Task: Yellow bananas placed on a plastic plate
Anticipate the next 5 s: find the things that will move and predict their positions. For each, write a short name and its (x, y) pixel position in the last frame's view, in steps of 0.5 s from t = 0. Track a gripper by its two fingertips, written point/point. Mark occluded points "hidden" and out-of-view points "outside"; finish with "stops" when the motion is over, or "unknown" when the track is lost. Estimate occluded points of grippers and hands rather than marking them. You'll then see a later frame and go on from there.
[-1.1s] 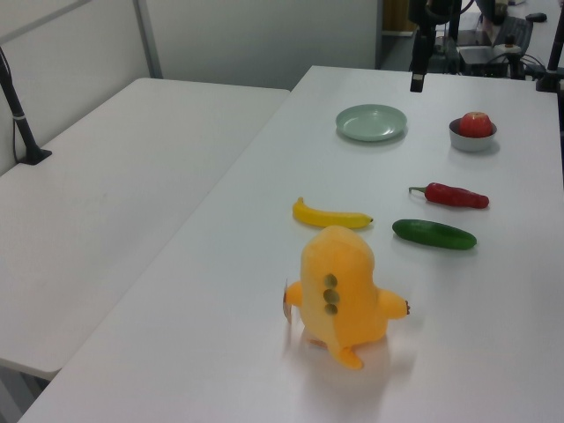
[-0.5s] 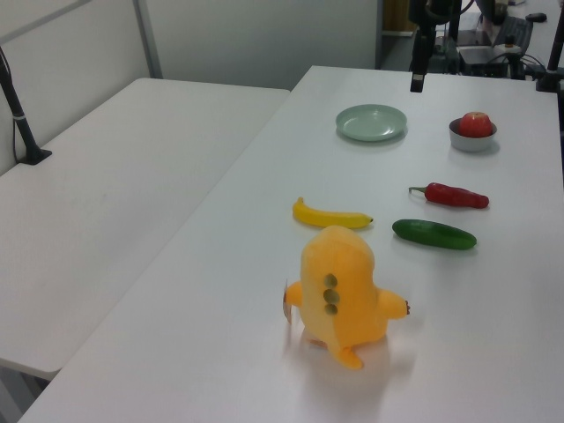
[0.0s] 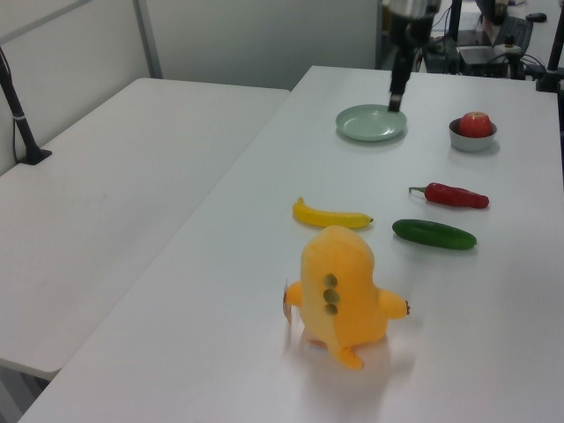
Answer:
yellow banana: (330, 217) (330, 217) (330, 217) (330, 217) (330, 217) (330, 213) (330, 213) (330, 212) (328, 151) (336, 110) (347, 99)
gripper: (400, 91)/(395, 108) (365, 137)/(359, 156) (347, 175)/(342, 195) (340, 197)/(336, 219) (338, 206)/(335, 228) (336, 217)/(335, 224) (336, 217)/(335, 224) (336, 217)/(335, 224) (333, 204)/(332, 212) (341, 115)/(338, 120) (351, 105)/(348, 110)

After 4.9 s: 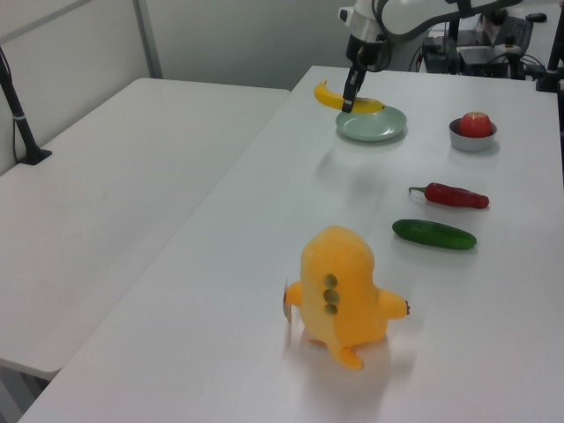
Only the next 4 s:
yellow banana: (345, 101) (361, 82) (365, 102) (368, 115) (366, 125) stops
gripper: (349, 106)/(346, 111) (367, 85)/(366, 90) (370, 104)/(369, 109) (373, 118)/(372, 123) (377, 113)/(373, 127) (383, 53)/(380, 68) (440, 7)/(432, 15) (448, 44)/(439, 59) (422, 63)/(417, 79)

